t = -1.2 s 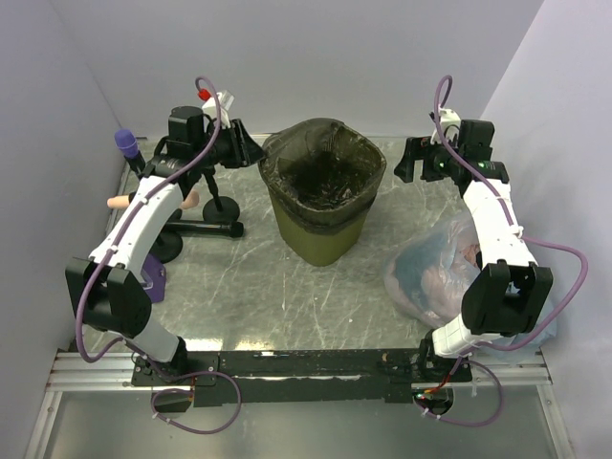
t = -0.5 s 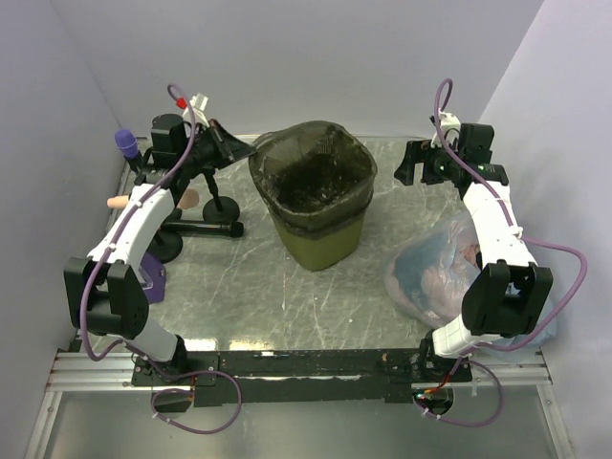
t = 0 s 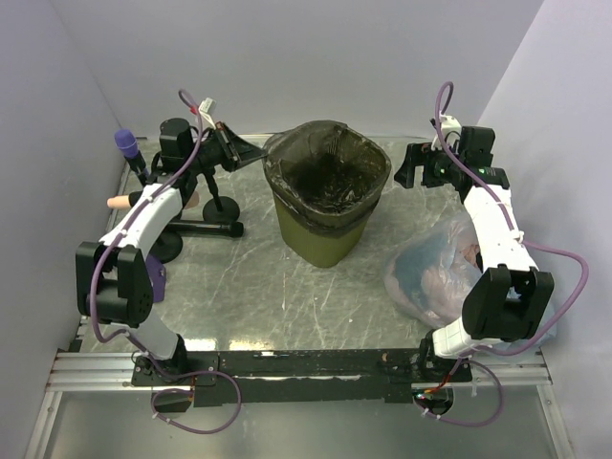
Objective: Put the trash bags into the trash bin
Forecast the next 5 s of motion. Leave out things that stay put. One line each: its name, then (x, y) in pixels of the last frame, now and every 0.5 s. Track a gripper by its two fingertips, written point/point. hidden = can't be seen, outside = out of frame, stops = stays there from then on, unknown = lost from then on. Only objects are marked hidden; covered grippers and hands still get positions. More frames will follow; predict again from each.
robot's left gripper: (267, 153)/(267, 153) (262, 176)/(262, 176) (268, 191)/(268, 191) (259, 187)/(271, 183) (245, 158)/(270, 155) (234, 139)/(260, 140) (229, 148)/(255, 148) (227, 146)/(252, 147) (218, 118)/(247, 122) (199, 86)/(234, 91) (195, 88)/(231, 93)
robot's right gripper: (396, 177)/(423, 173) (396, 181)/(423, 177) (397, 183)/(424, 180) (398, 183)/(424, 179) (387, 134)/(415, 119) (323, 168)/(323, 168) (321, 231)/(321, 231) (321, 235)/(321, 235) (321, 181)/(337, 156) (358, 120)/(396, 105) (386, 110)/(428, 99)

